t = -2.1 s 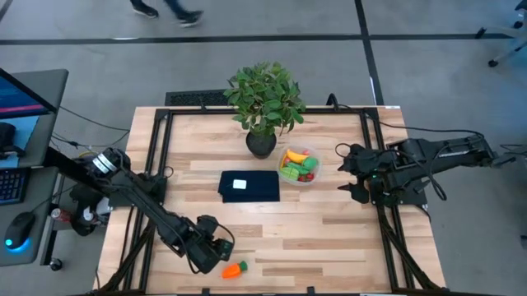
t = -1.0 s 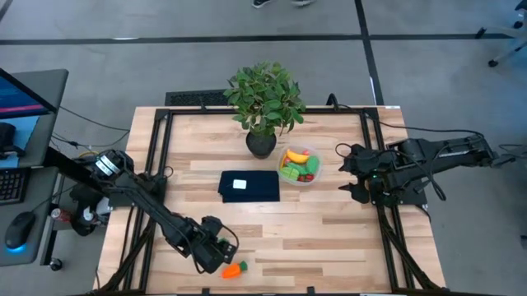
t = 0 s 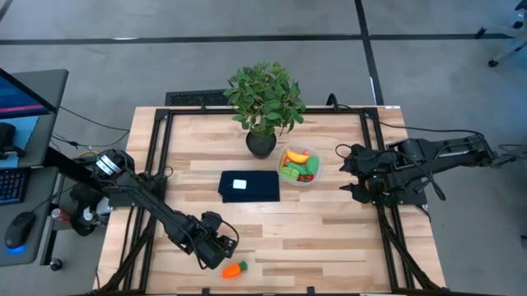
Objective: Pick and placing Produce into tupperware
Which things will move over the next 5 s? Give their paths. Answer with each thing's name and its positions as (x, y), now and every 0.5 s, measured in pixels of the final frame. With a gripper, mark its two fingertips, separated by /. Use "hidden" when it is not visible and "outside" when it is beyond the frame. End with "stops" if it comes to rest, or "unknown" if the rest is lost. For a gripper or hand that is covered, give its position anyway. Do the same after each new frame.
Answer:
green toy broccoli: hidden hidden hidden hidden hidden hidden (231, 247) (231, 247) (232, 247) (237, 242) (255, 212)
robot's left gripper: (214, 240)/(225, 245) (215, 237)/(228, 243) (219, 245)/(232, 251) (221, 241)/(234, 248) (223, 239)/(235, 247) (223, 241)/(234, 251) (224, 245)/(234, 255) (225, 245)/(235, 254) (227, 246)/(235, 254) (232, 246)/(239, 253) (247, 219)/(255, 226)

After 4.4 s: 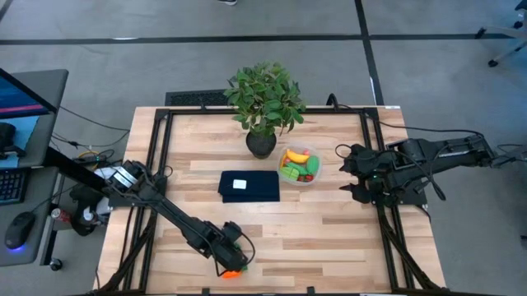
green toy broccoli: (233, 247) (251, 218) (270, 189) (285, 169) (290, 164) (293, 158) (294, 156) (293, 156) (292, 157) (295, 159) (298, 161)
robot's left gripper: (230, 248)/(238, 255) (244, 226)/(251, 234) (268, 189)/(275, 197) (284, 161)/(290, 169) (292, 163)/(299, 171) (293, 156)/(301, 162) (293, 153)/(301, 159) (292, 153)/(300, 158) (292, 154)/(300, 159) (297, 158)/(305, 162) (298, 157)/(306, 162)

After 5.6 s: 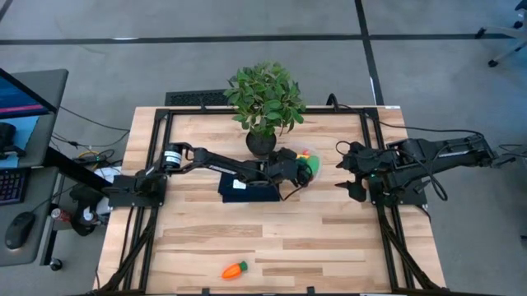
robot's left gripper: (298, 159)/(307, 165) (301, 157)/(311, 164) (317, 164)/(324, 176) (284, 188)/(287, 201) (258, 197)/(264, 210) (241, 217)/(250, 228) (231, 236)/(242, 246) (226, 255)/(236, 267) (226, 269)/(233, 283) (228, 265)/(234, 279) (234, 260)/(238, 274)
robot's right gripper: (335, 185)/(336, 168) (335, 185)/(336, 168) (335, 185)/(336, 168) (336, 183)/(337, 166) (334, 181)/(334, 164) (329, 181)/(329, 162) (322, 183)/(322, 164) (313, 195)/(312, 177) (311, 201)/(307, 183) stops

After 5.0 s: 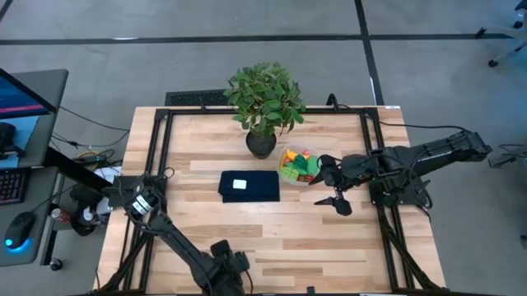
robot's left gripper: (234, 260)/(238, 274) (236, 258)/(240, 269) (235, 259)/(239, 270) (243, 252)/(248, 263) (238, 252)/(242, 262) (235, 255)/(240, 266) (243, 239)/(250, 250) (222, 251)/(234, 257) (222, 258)/(235, 260) (227, 258)/(243, 260) (234, 260)/(250, 262)

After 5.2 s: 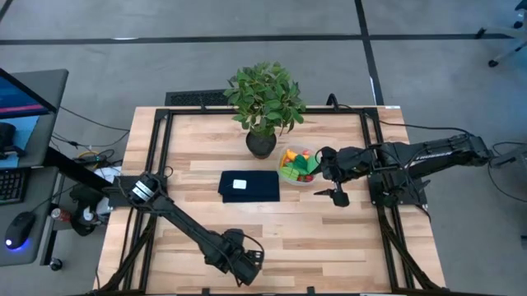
orange toy carrot: hidden hidden hidden hidden hidden hidden hidden hidden hidden (247, 258) (258, 234)
robot's left gripper: (232, 258)/(248, 260) (233, 262)/(249, 265) (233, 261)/(249, 264) (233, 261)/(249, 264) (232, 260)/(248, 263) (232, 260)/(248, 264) (234, 261)/(246, 264) (235, 261)/(245, 264) (236, 260)/(245, 263) (242, 249)/(251, 253) (254, 225)/(262, 230)

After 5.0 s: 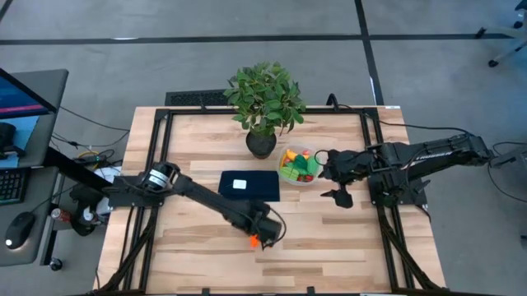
orange toy carrot: (256, 236) (279, 199) hidden hidden hidden hidden (302, 169) hidden (304, 169) stops
robot's left gripper: (253, 227)/(261, 232) (278, 189)/(285, 195) (292, 160)/(299, 167) (295, 149)/(302, 156) (296, 156)/(303, 163) (296, 155)/(304, 165) (308, 146)/(316, 159) (308, 162)/(313, 179) (257, 142)/(271, 156) (226, 125)/(246, 134) (242, 132)/(261, 142)
robot's right gripper: (320, 195)/(318, 178) (329, 201)/(328, 184) (335, 213)/(334, 197) (338, 218)/(338, 201) (341, 218)/(341, 201) (340, 216)/(341, 198) (339, 214)/(340, 196) (331, 202)/(334, 184) (320, 195)/(323, 177) (309, 194)/(307, 173) (309, 174)/(308, 154)

